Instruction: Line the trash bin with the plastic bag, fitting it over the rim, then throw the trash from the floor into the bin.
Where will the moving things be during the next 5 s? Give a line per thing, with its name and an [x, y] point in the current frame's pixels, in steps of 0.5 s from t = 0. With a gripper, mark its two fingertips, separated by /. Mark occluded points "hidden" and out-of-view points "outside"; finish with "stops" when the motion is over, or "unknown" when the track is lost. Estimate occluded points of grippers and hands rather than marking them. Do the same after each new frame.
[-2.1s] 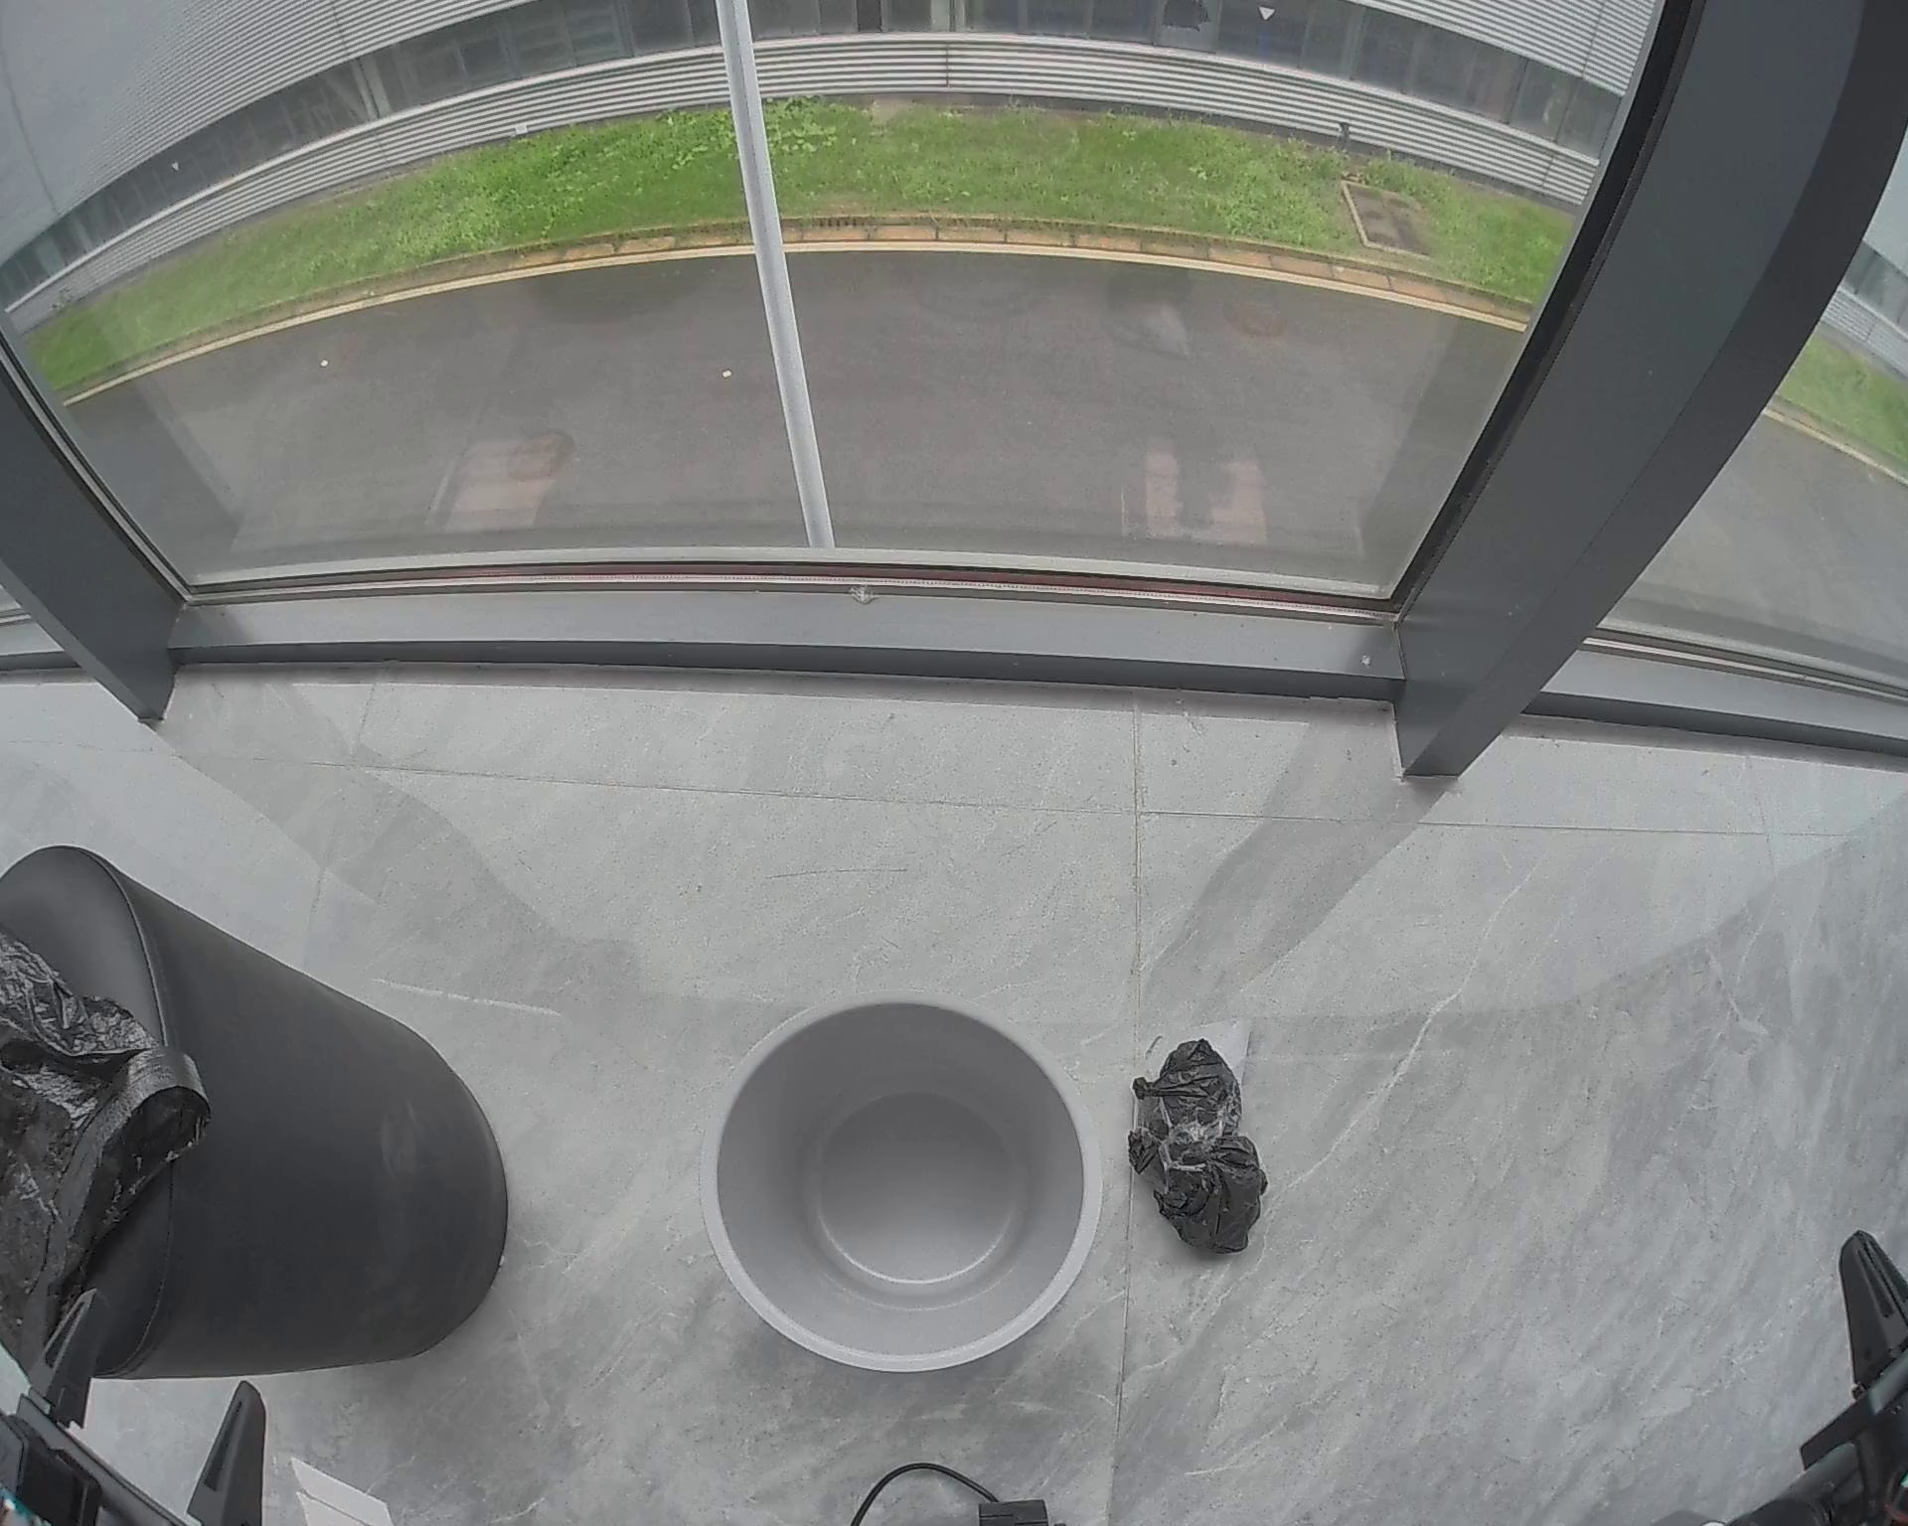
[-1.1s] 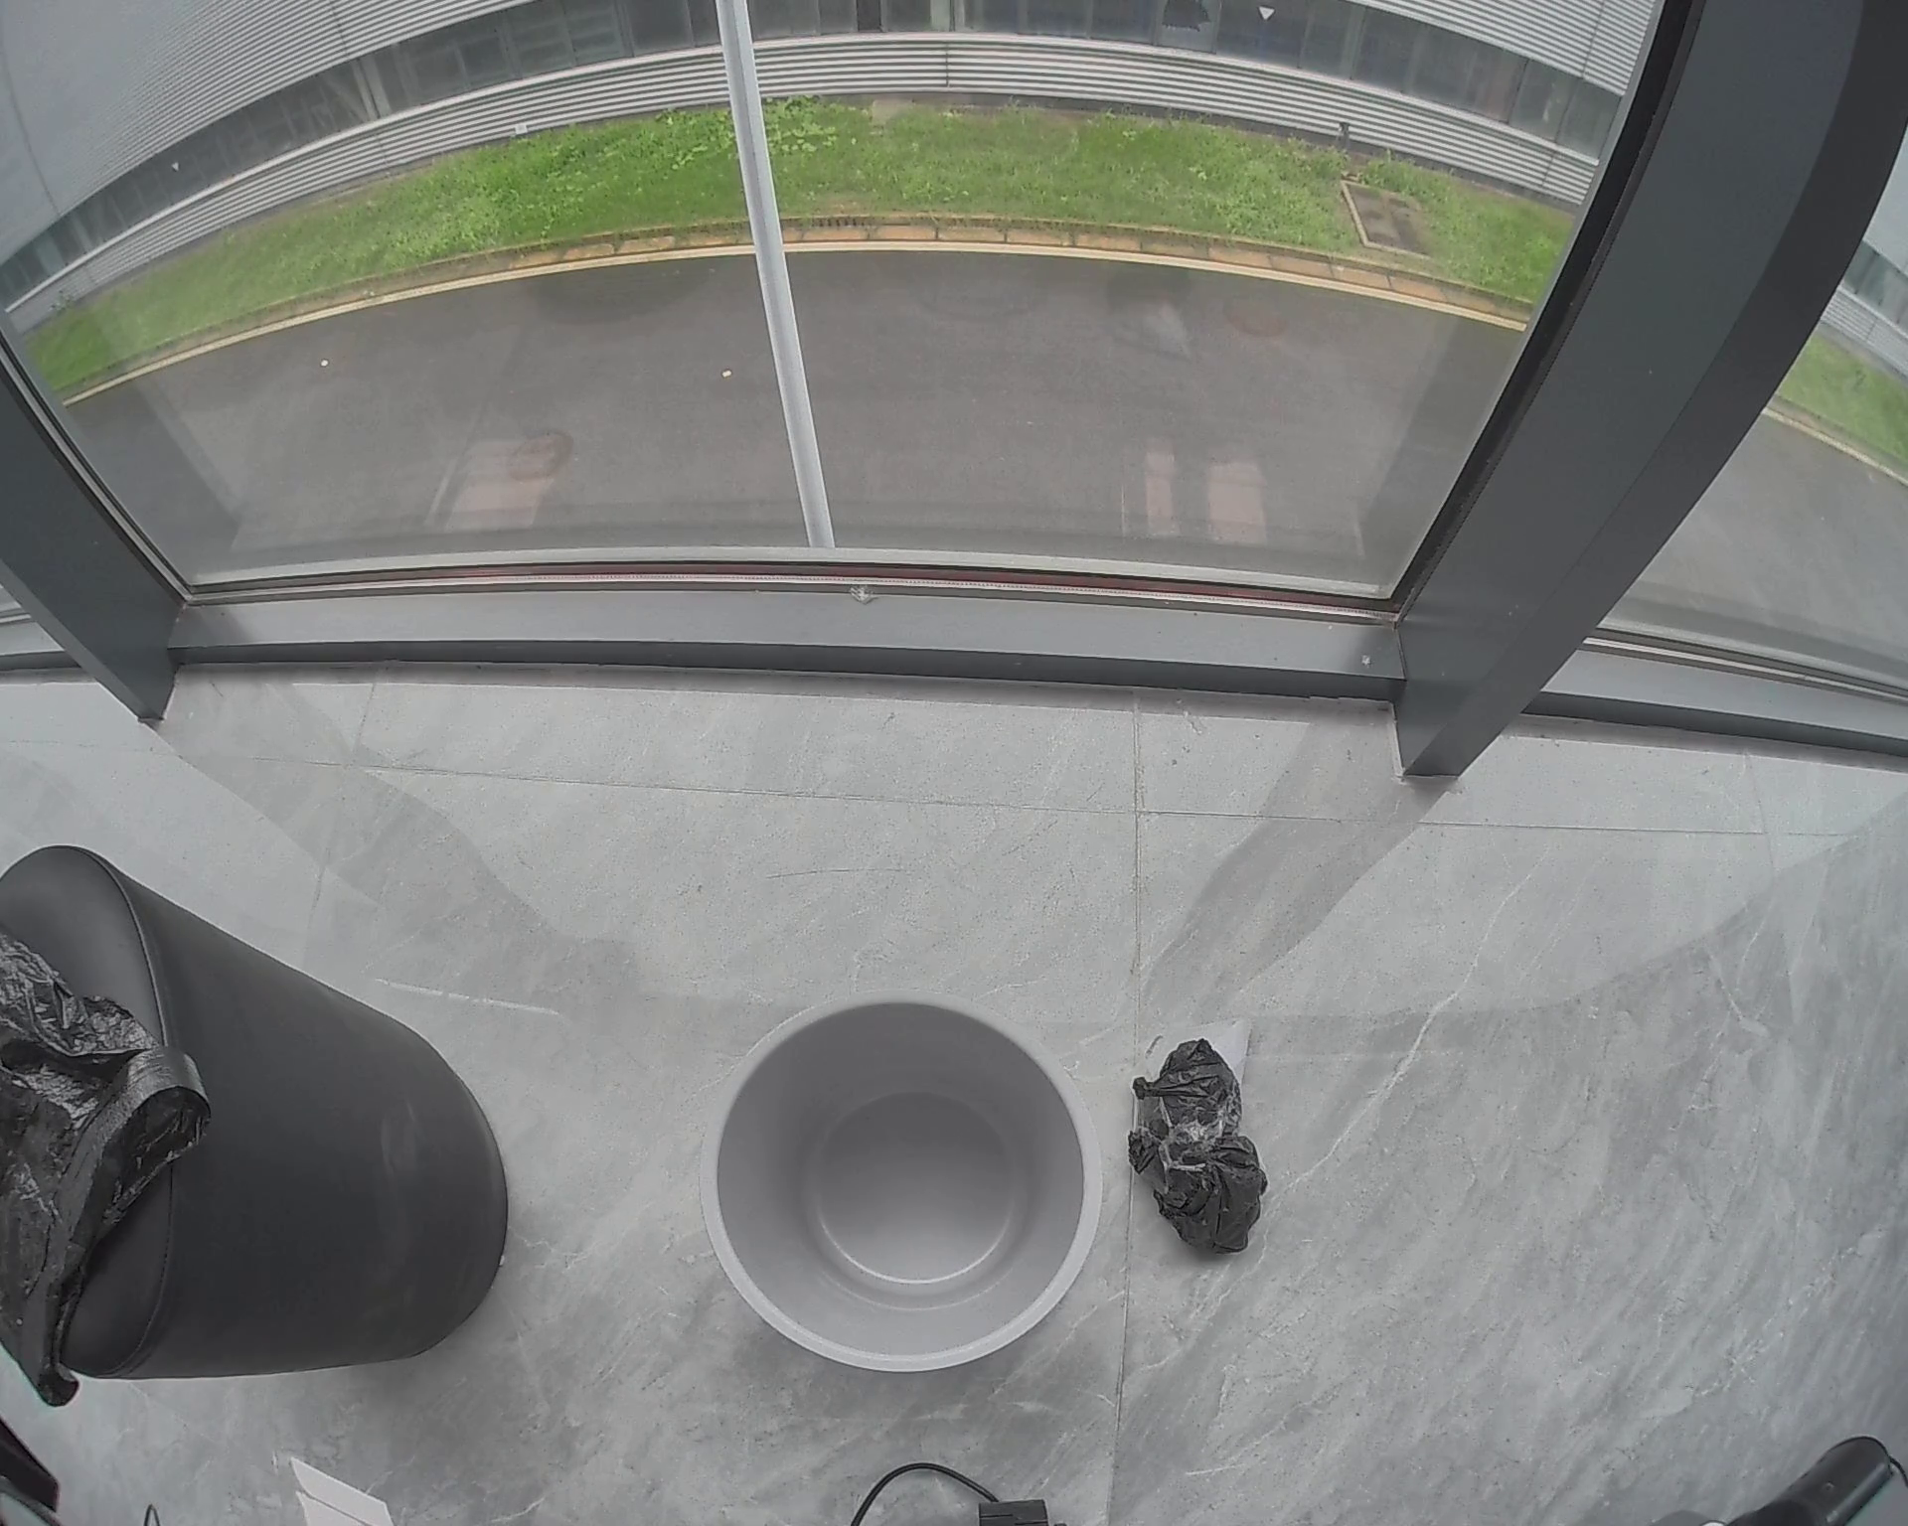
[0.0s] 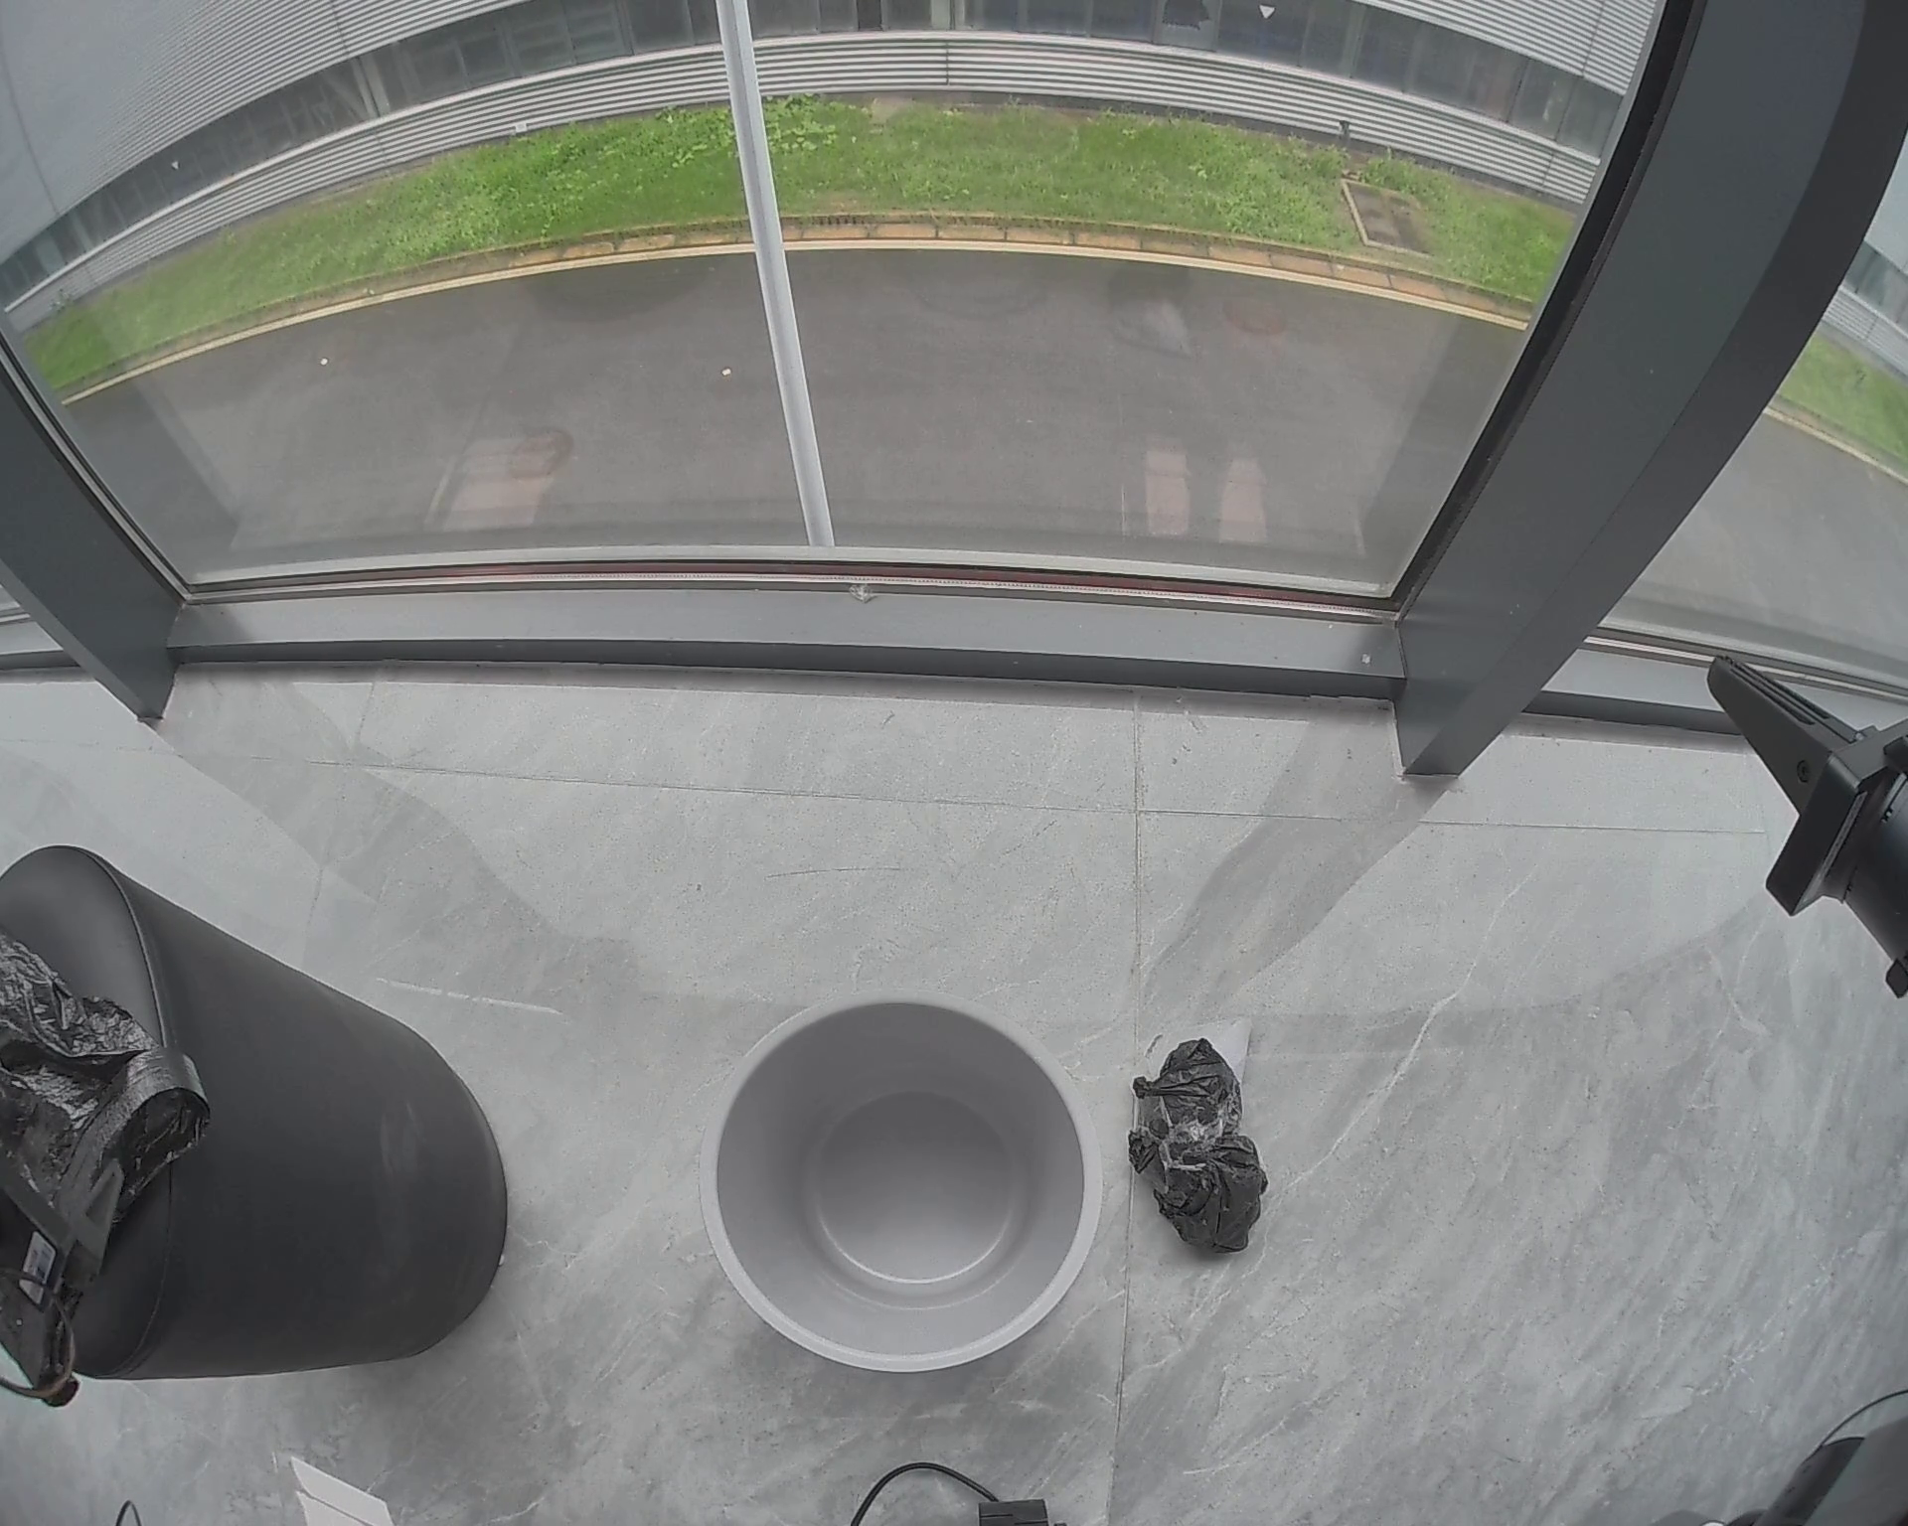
black plastic bin liner: [54, 1148] [54, 1148] [54, 1148] [58, 1148] [62, 1148] [50, 1145] [69, 1130] [148, 1101] [413, 1033] [623, 954] [660, 831]
robot's left gripper: outside/[116, 1166] [7, 1042]/[143, 1187] [33, 982]/[163, 1108] [49, 968]/[173, 1085] [61, 988]/[184, 1105] [122, 1048]/[126, 1053] [150, 974]/[155, 974] [193, 858]/[194, 851] [419, 873]/[417, 864] [620, 827]/[622, 818] [640, 588]/[642, 575]
robot's right gripper: [1720, 669]/[1726, 668] [1706, 683]/[1711, 682] [1687, 696]/[1692, 695] [1685, 702]/[1690, 701] [1684, 706]/[1690, 705] [1685, 707]/[1690, 706] [1684, 707]/[1689, 707] [1679, 716]/[1684, 715] [1618, 777]/[1624, 775] [1345, 880]/[1354, 877] [1046, 983]/[1056, 977]

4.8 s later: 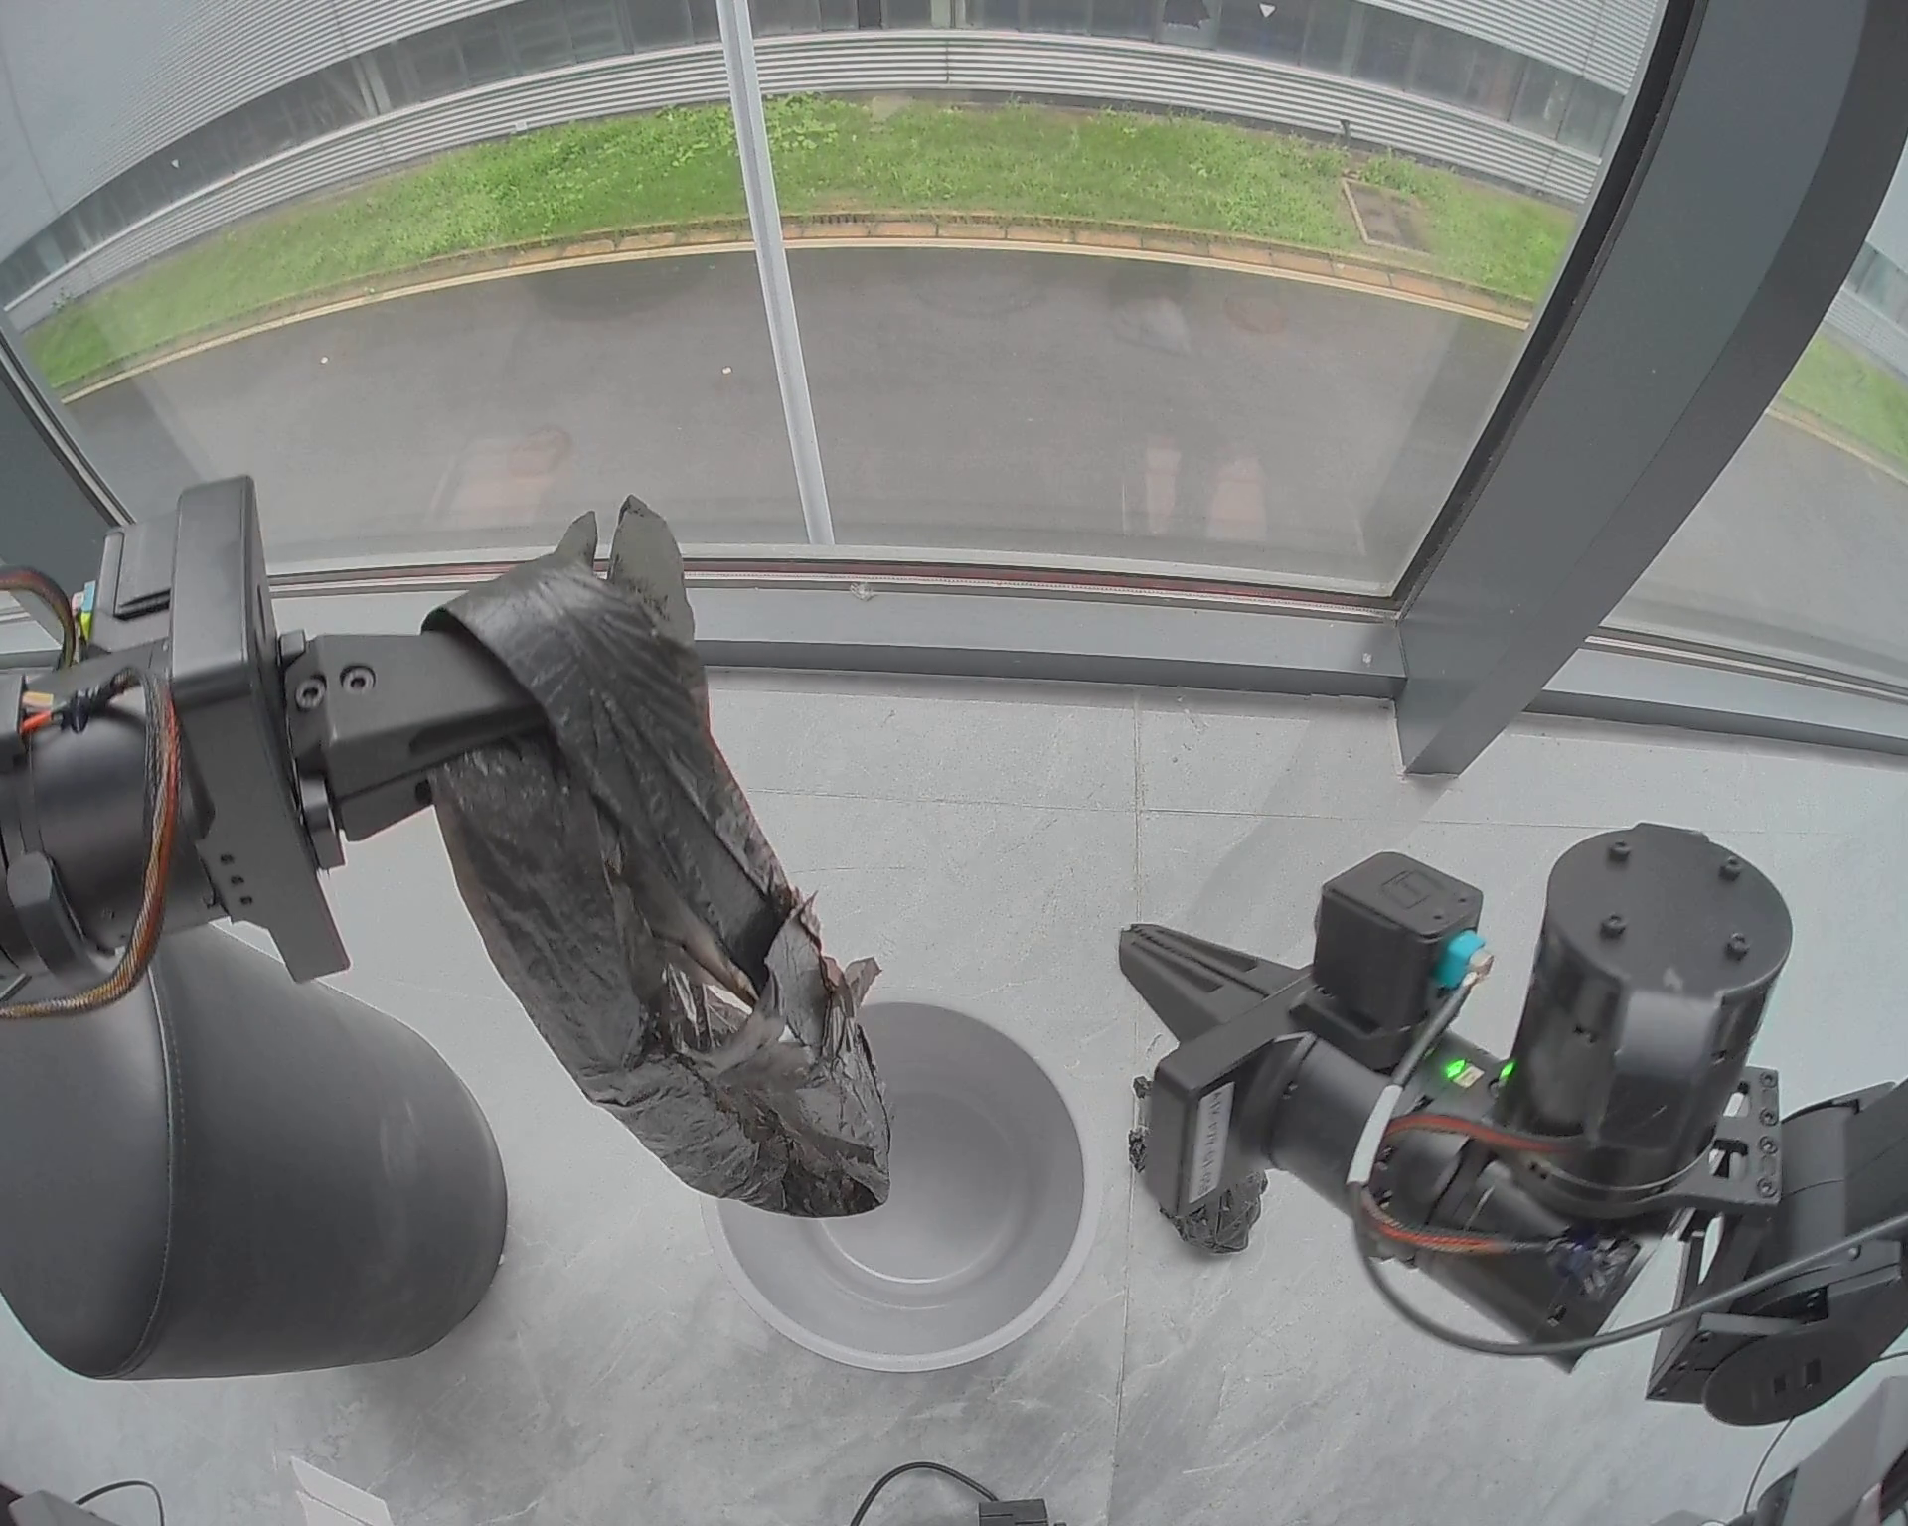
black plastic bin liner: [662, 888] [656, 745] [641, 739] [608, 736] [569, 722] [556, 722] [582, 803] [689, 1079] [820, 1228] [856, 1267] [866, 1254]
robot's left gripper: [638, 687]/[640, 675] [630, 490]/[632, 476] [619, 477]/[621, 462] [583, 471]/[584, 455] [532, 459]/[532, 443] [526, 452]/[526, 436] [545, 520]/[545, 504] [645, 795]/[649, 785] [770, 993]/[775, 986] [838, 1075]/[843, 1068] [870, 1103]/[876, 1097]
robot's right gripper: [1126, 942]/[1135, 938] [983, 1085]/[1051, 1042] [874, 1159]/[1091, 1022] [768, 1011]/[967, 905] [746, 1017]/[926, 919] [811, 1006]/[846, 986] [864, 1075]/[872, 1070] [935, 1251]/[942, 1243] [962, 1344]/[968, 1336] [953, 1370]/[959, 1363] [945, 1310]/[951, 1304]

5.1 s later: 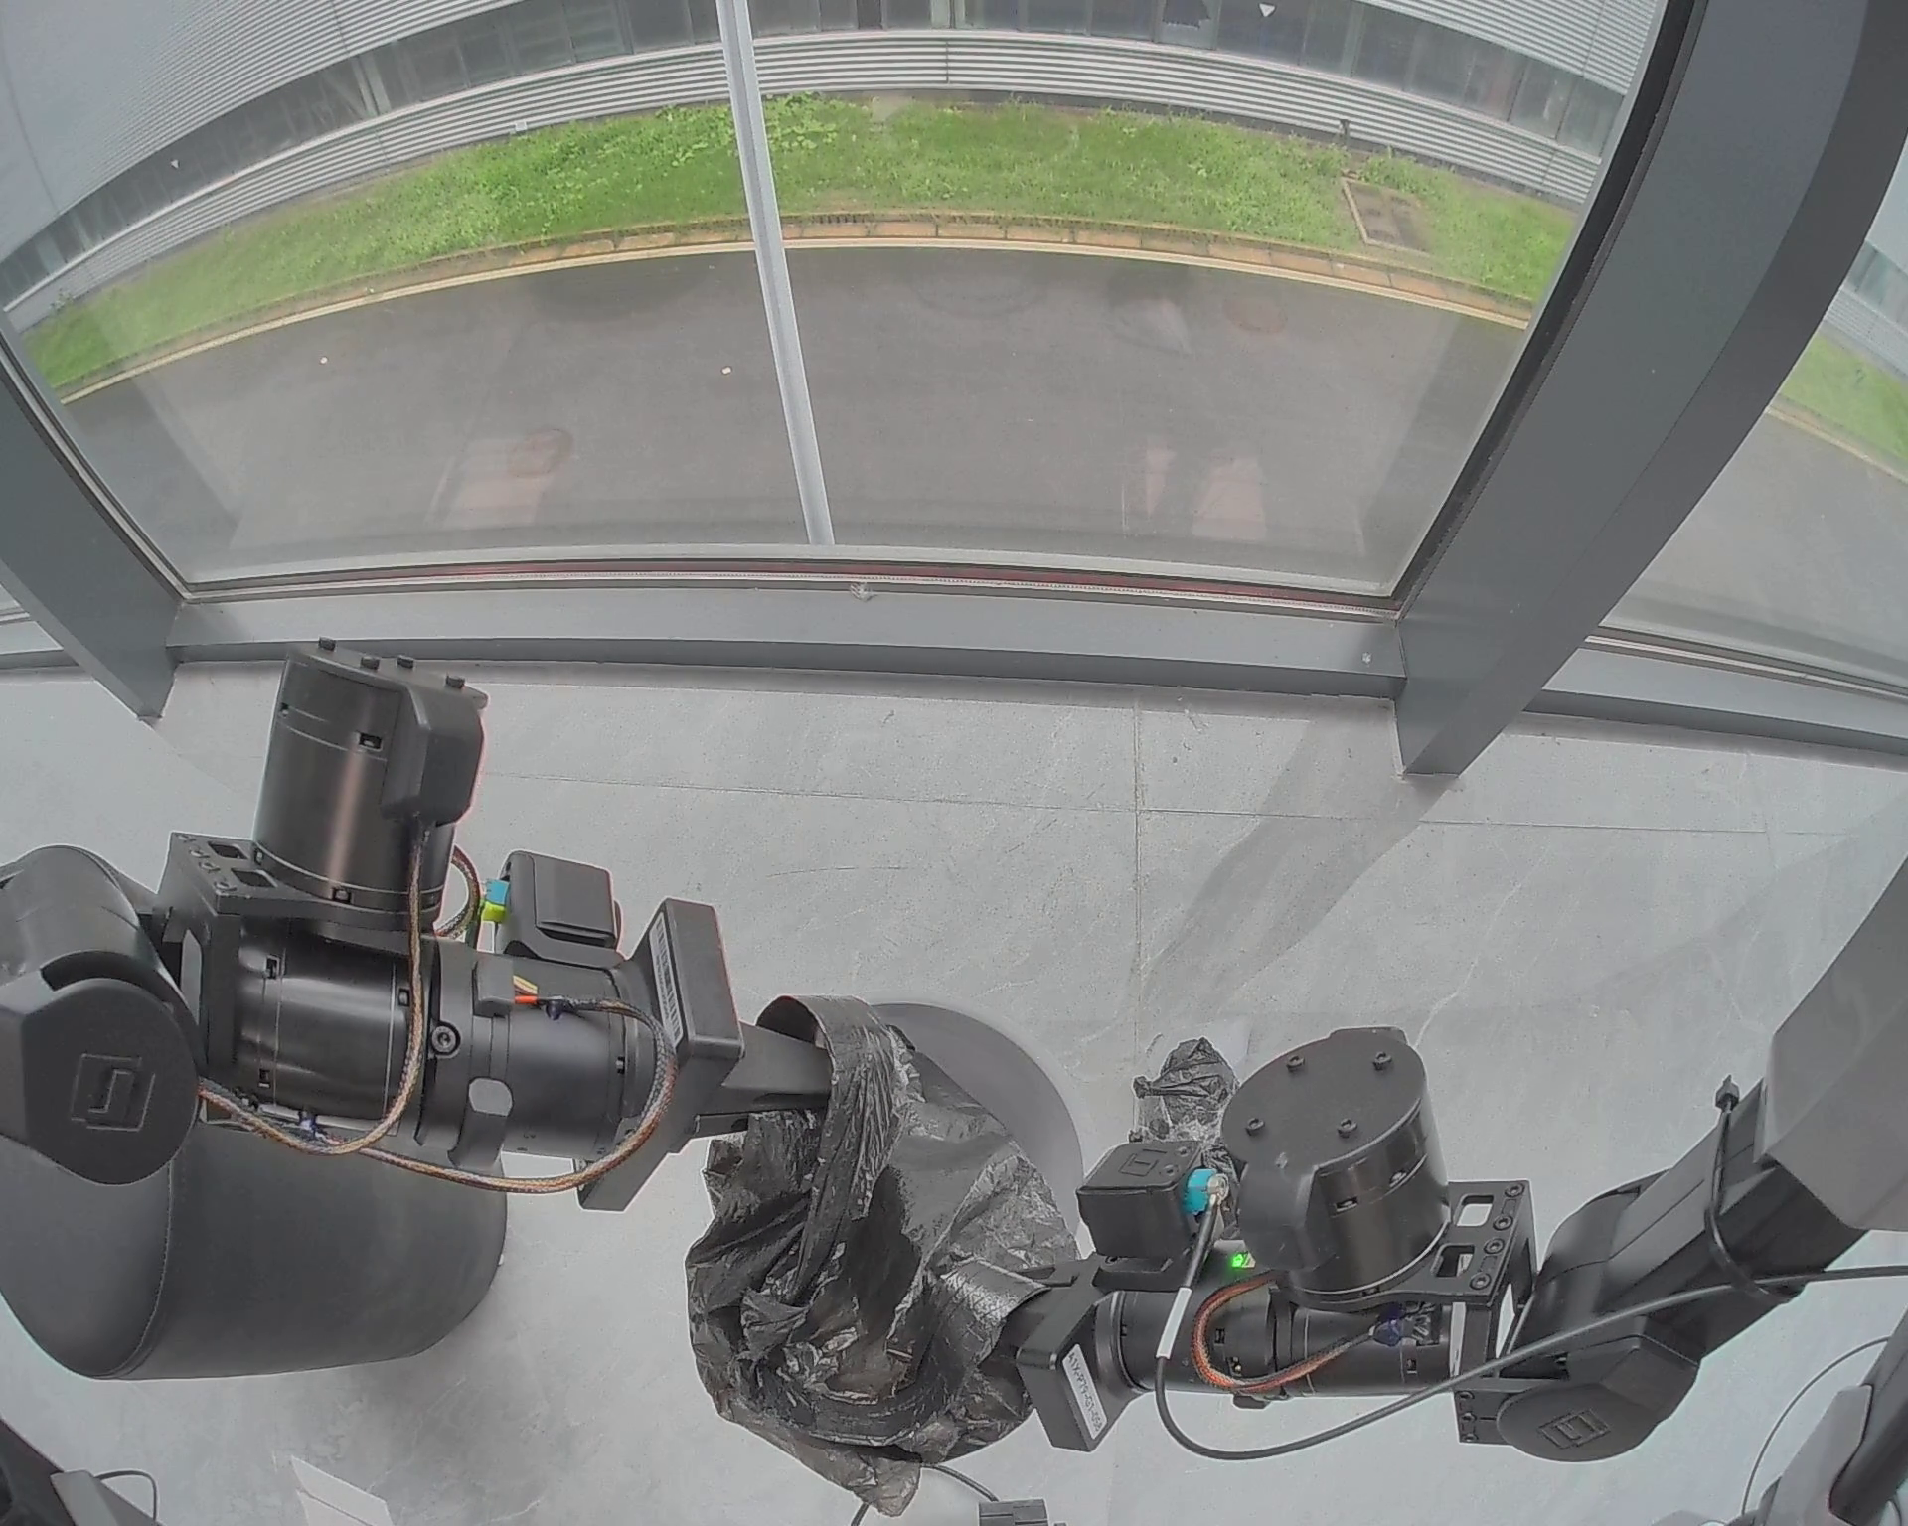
black plastic bin liner: [868, 1252] [864, 1229] [861, 1206] [861, 1193] [866, 1196] [873, 1204] [882, 1214] [894, 1233] [905, 1245] stops
robot's left gripper: [875, 1100]/[881, 1094] [855, 1047]/[860, 1041] [858, 1017]/[862, 1012] [861, 1020]/[865, 1015] [870, 1052]/[875, 1047] [877, 1090]/[880, 1085] [831, 1109]/[836, 1105] [816, 1133]/[821, 1130] [802, 1179]/[807, 1175] [795, 1229]/[800, 1226] [785, 1262]/[791, 1259]
robot's right gripper: [945, 1299]/[951, 1293] [939, 1246]/[945, 1242] [927, 1189]/[933, 1184] [929, 1183]/[934, 1179] [946, 1197]/[951, 1194] [968, 1214]/[973, 1210] [1032, 1228]/[1037, 1224] [1076, 1222]/[1081, 1218] [1101, 1267]/[1106, 1262] [1114, 1293]/[1119, 1289] [1117, 1298]/[1122, 1293]

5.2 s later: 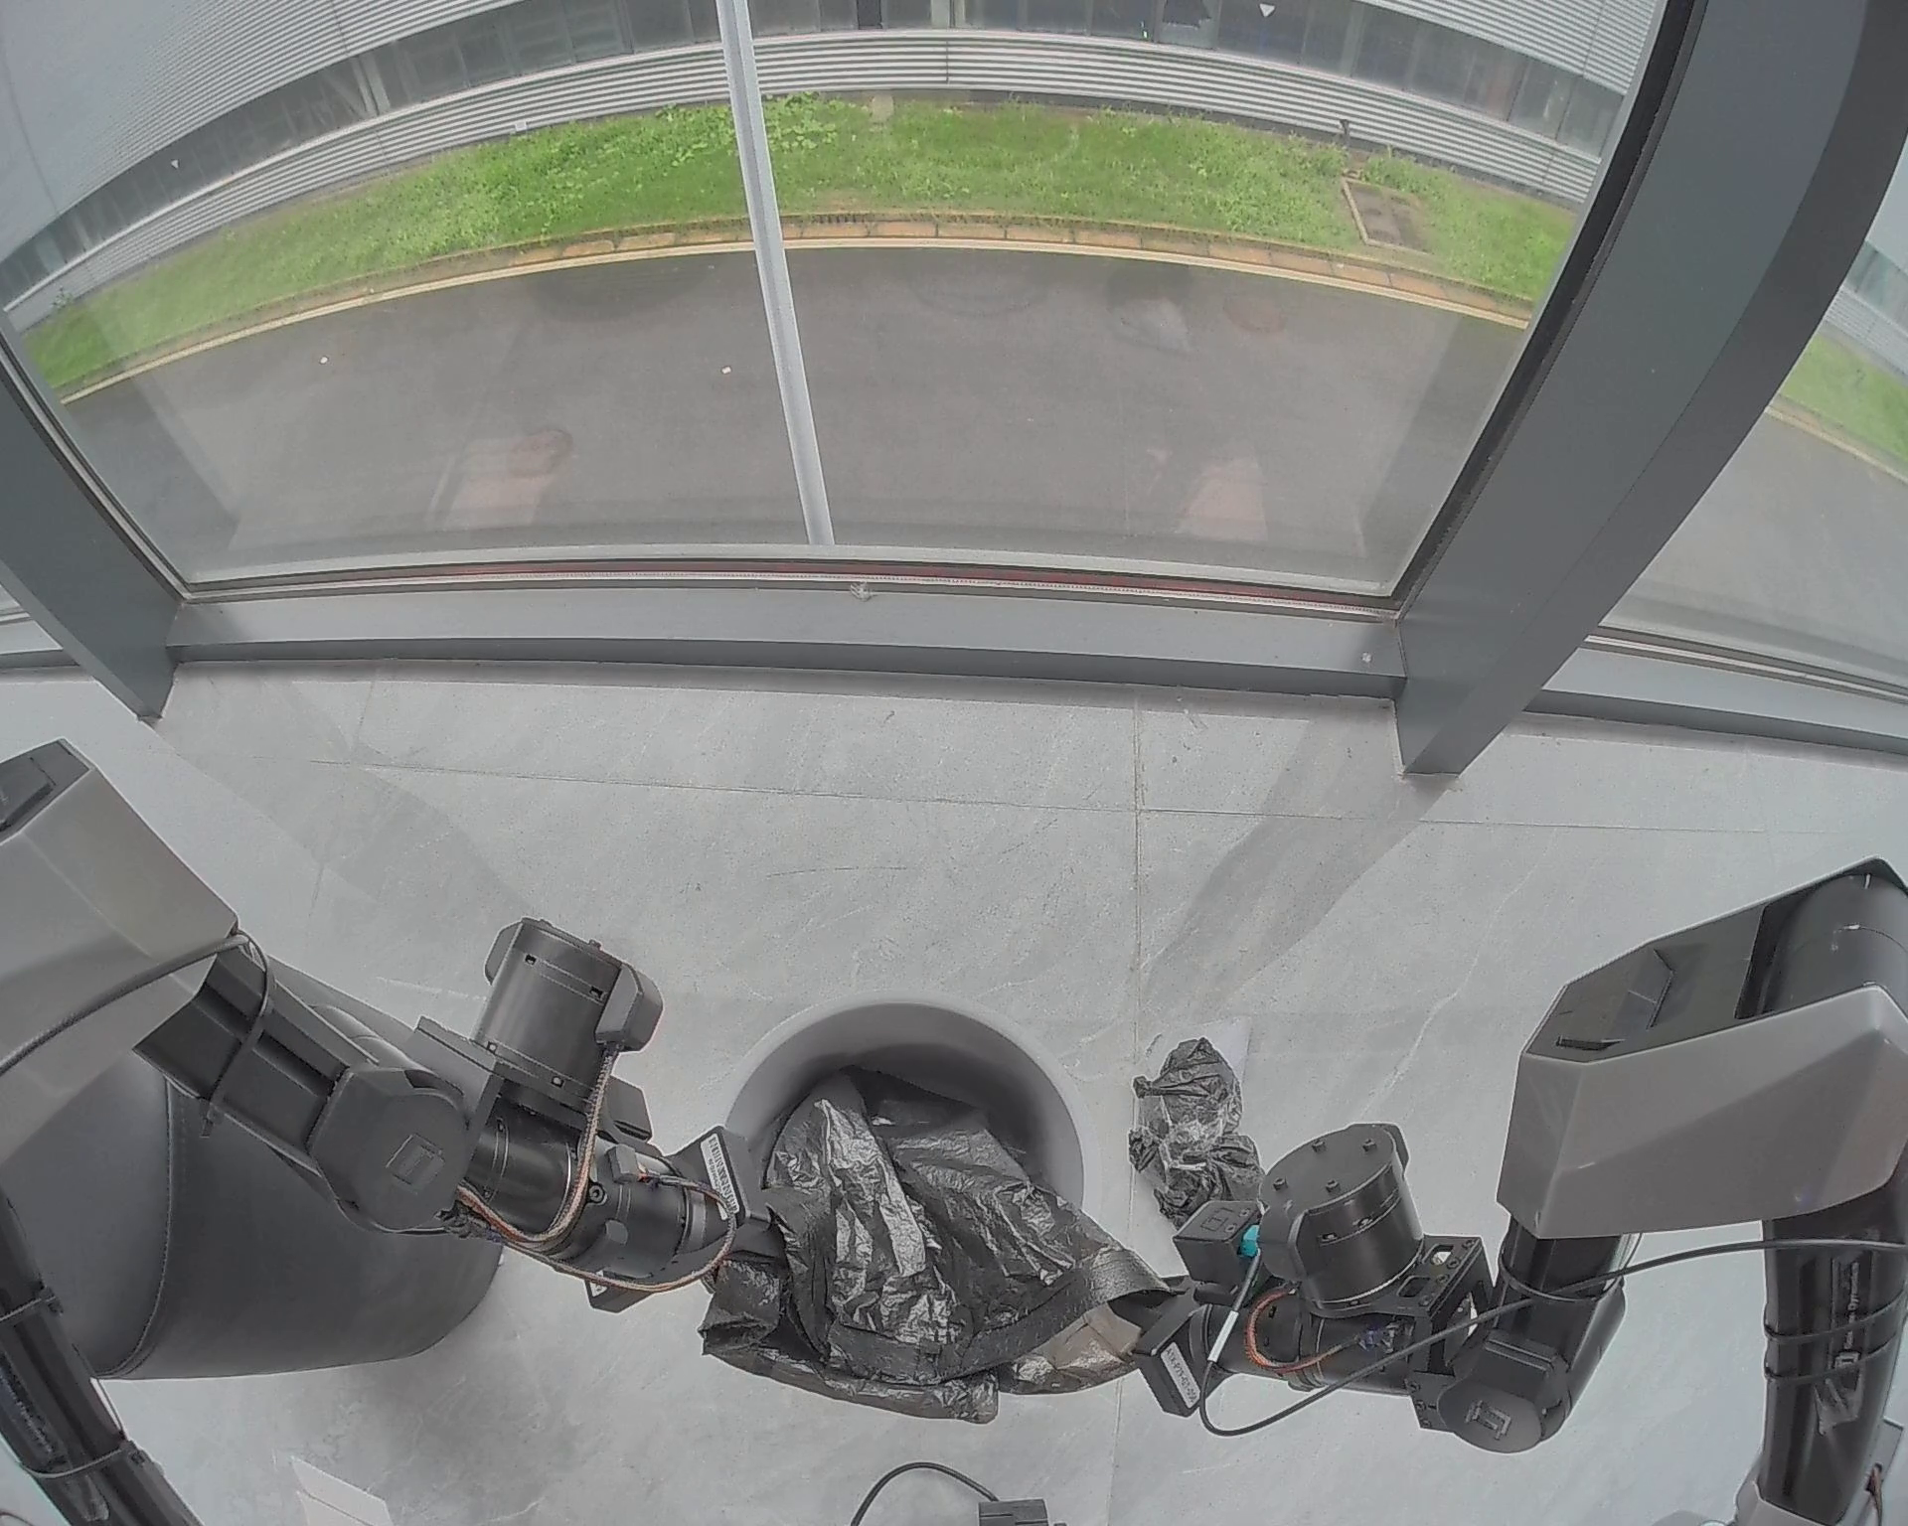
robot's left gripper: [782, 1263]/[787, 1259] [782, 1249]/[787, 1246] [762, 1239]/[767, 1236] [745, 1275]/[750, 1271] [754, 1219]/[759, 1216] [722, 1185]/[727, 1181] [716, 1173]/[720, 1169] stops
robot's right gripper: [1117, 1299]/[1122, 1295] [1073, 1338]/[1184, 1236] [1078, 1272]/[1198, 1159] [1054, 1281]/[1178, 1160] [1082, 1332]/[1200, 1203] [890, 1341]/[1013, 1203] [912, 1402]/[1015, 1264] [946, 1380]/[1039, 1240] [935, 1344]/[1029, 1208] [982, 1284]/[990, 1272] [1004, 1215]/[1010, 1208]

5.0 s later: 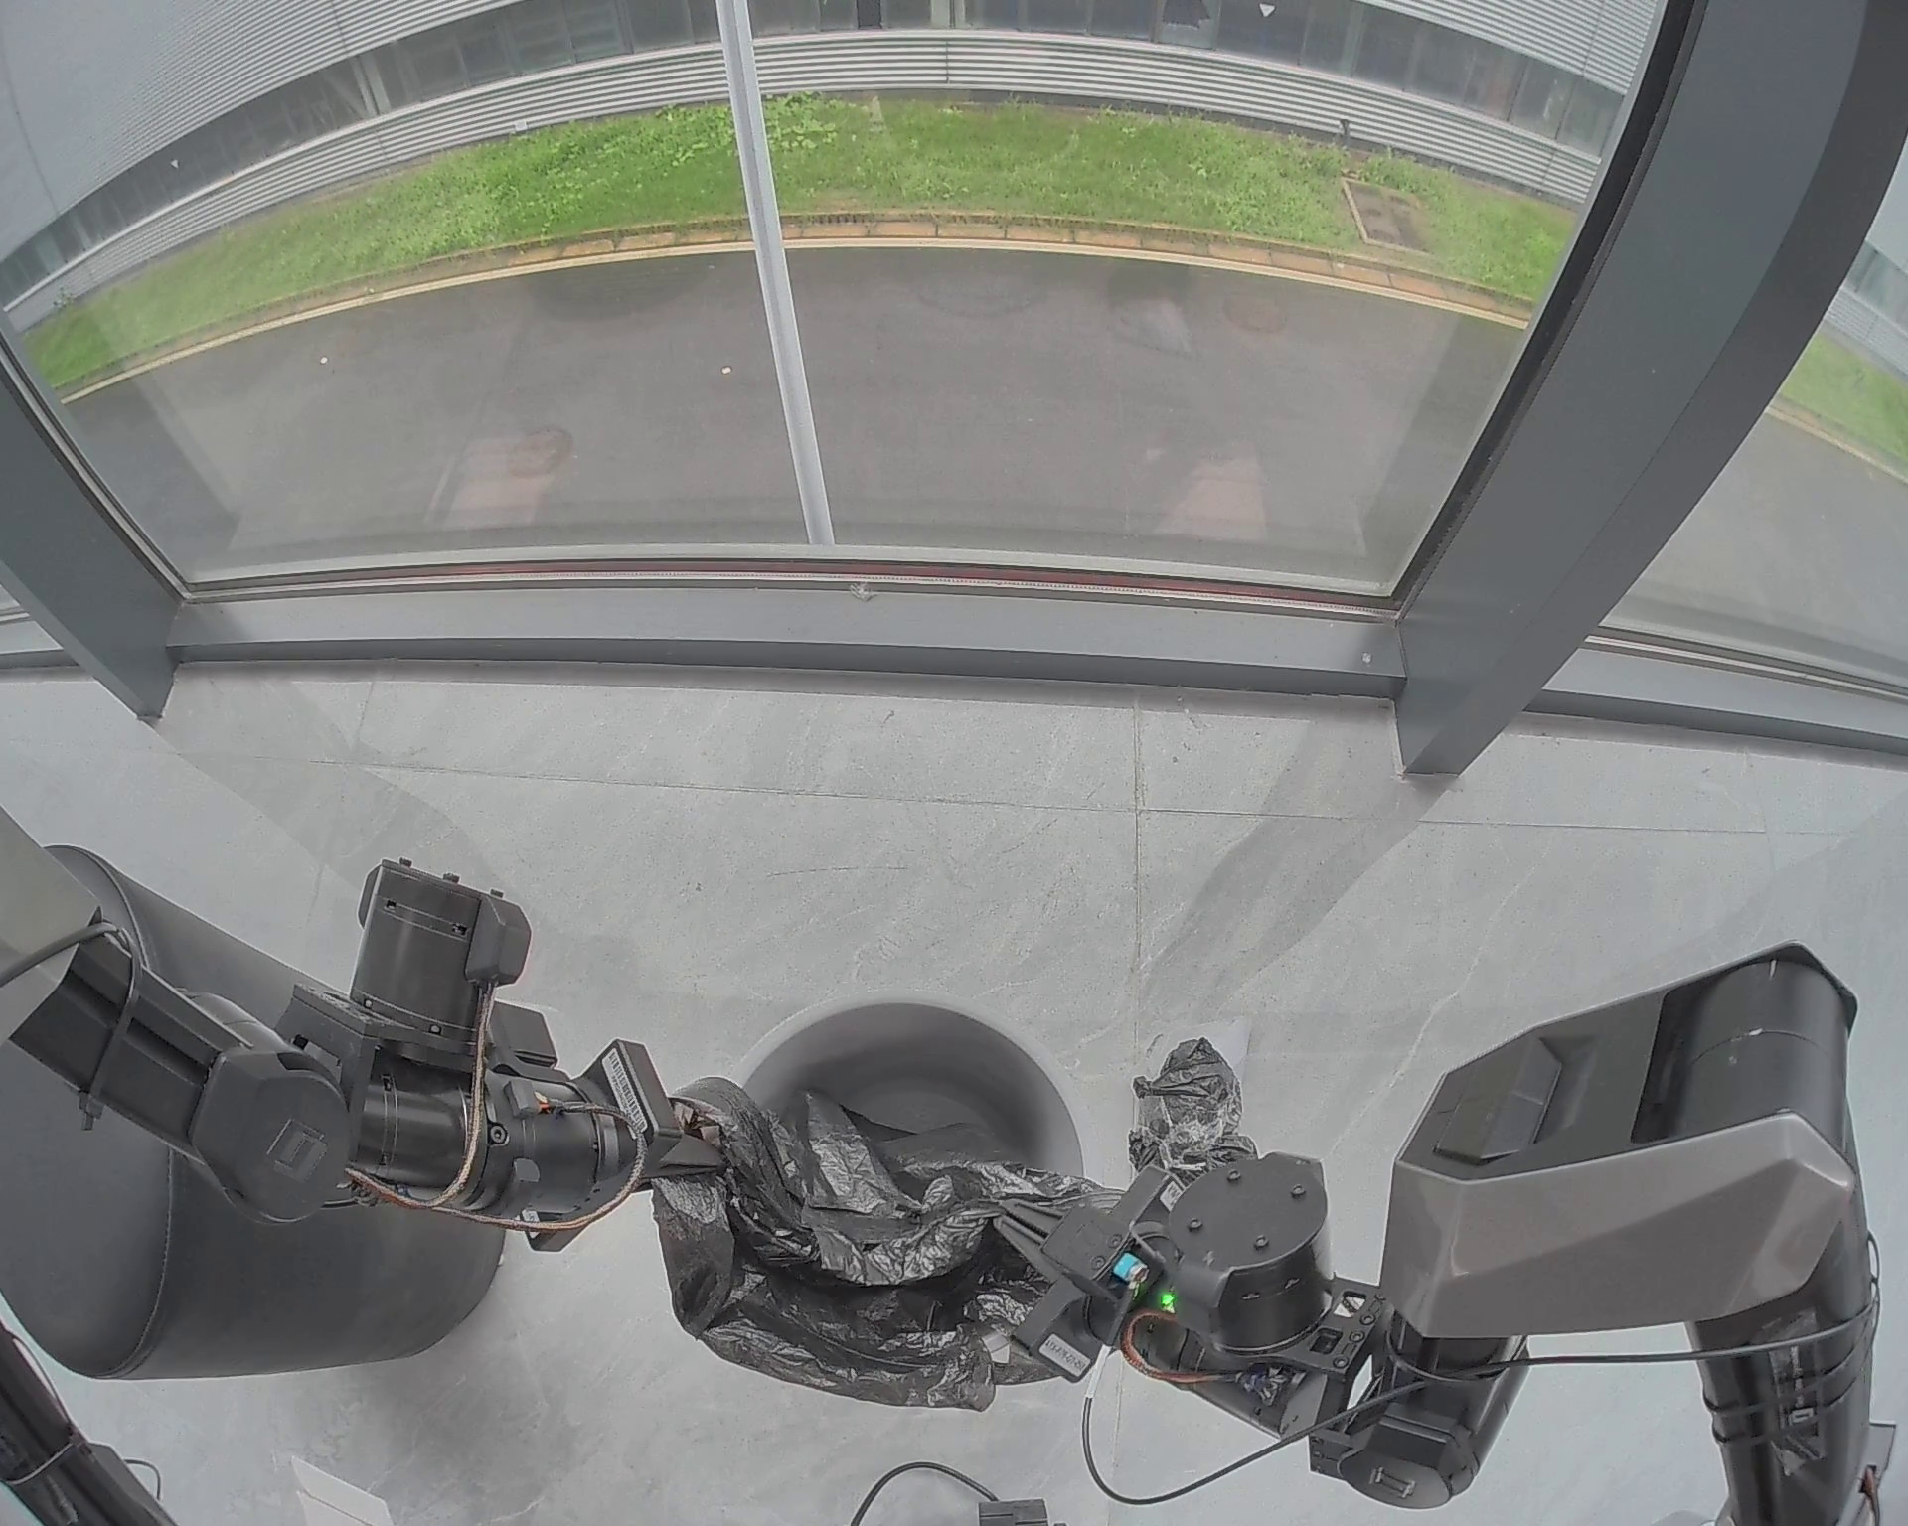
black plastic bin liner: [879, 1252] [880, 1238] [882, 1224] [882, 1212] [882, 1207] [877, 1207] [873, 1213] [873, 1212] [873, 1210] [875, 1197] [883, 1192]
robot's left gripper: [718, 1170]/[722, 1166] [706, 1136]/[711, 1132] [689, 1116]/[694, 1112] [689, 1118]/[693, 1114] [685, 1108]/[690, 1104] stops
robot's right gripper: [1004, 1215]/[1010, 1208] [1062, 1092]/[1069, 1086] [1073, 1023]/[1080, 1017] [1022, 1085]/[1126, 1005] [936, 1118]/[1078, 1001] [896, 1161]/[1030, 1043] [889, 1211]/[1020, 1087] [896, 1223]/[1025, 1099] [905, 1233]/[1033, 1106] [949, 1134]/[1077, 1027] [960, 1090]/[1096, 986]

